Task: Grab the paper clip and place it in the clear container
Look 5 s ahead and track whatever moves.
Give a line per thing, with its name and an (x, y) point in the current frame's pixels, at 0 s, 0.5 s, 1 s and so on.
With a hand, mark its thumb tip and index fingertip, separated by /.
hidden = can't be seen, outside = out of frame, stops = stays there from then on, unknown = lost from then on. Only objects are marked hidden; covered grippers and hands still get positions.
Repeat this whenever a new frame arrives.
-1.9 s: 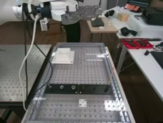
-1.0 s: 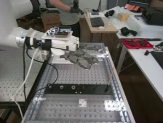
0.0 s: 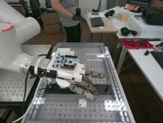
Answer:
five-fingered robot hand: (90, 81)/(105, 76) (92, 86)/(108, 81) (92, 86)/(108, 82) (92, 87)/(107, 83) (93, 88)/(107, 84) (93, 90)/(107, 86) (92, 93)/(106, 89) (91, 94)/(106, 90) stops
human hand (black glove) on the left: (83, 18)/(86, 21) (84, 20)/(87, 23) (84, 21)/(87, 24) (85, 22)/(87, 25) (85, 22)/(87, 25) (84, 23)/(87, 26) (84, 24)/(87, 27) stops

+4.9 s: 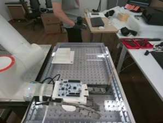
five-fingered robot hand: (92, 94)/(106, 91) (91, 94)/(105, 91) (90, 94)/(104, 90) (90, 94)/(104, 90) (90, 94)/(103, 90) (89, 94)/(102, 90) (89, 95)/(102, 91) (89, 93)/(102, 89) (90, 92)/(102, 88) (90, 91)/(102, 86) (89, 86)/(101, 80)
human hand (black glove) on the left: (84, 25)/(87, 28) (84, 25)/(86, 28) (84, 25)/(86, 28) (83, 26)/(86, 28) (83, 26)/(86, 29) (83, 26)/(85, 29) (83, 27)/(85, 30) (83, 26)/(86, 29) (84, 26)/(86, 29) (83, 25)/(86, 27) (83, 21)/(85, 23)

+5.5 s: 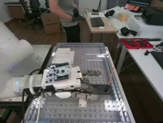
five-fingered robot hand: (89, 82)/(101, 73) (85, 46)/(95, 40) (88, 29)/(93, 25) (92, 30)/(96, 26) (95, 34)/(100, 31) (97, 41)/(102, 38) (99, 46)/(103, 43) (98, 47)/(103, 43) (95, 32)/(102, 26) (85, 23)/(94, 18) (75, 18)/(86, 15)
human hand (black glove) on the left: (82, 17)/(84, 18) (80, 9)/(83, 10) (82, 7)/(84, 9) (84, 9)/(86, 10) (85, 11)/(88, 12) (86, 13)/(89, 15) (86, 15)/(89, 17) (85, 13)/(88, 15) (81, 1)/(84, 3) outside outside

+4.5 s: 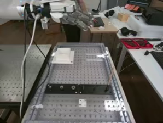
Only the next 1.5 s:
five-fingered robot hand: (85, 23)/(94, 18) (75, 18)/(86, 15) (76, 18)/(88, 15) (76, 18)/(89, 14)

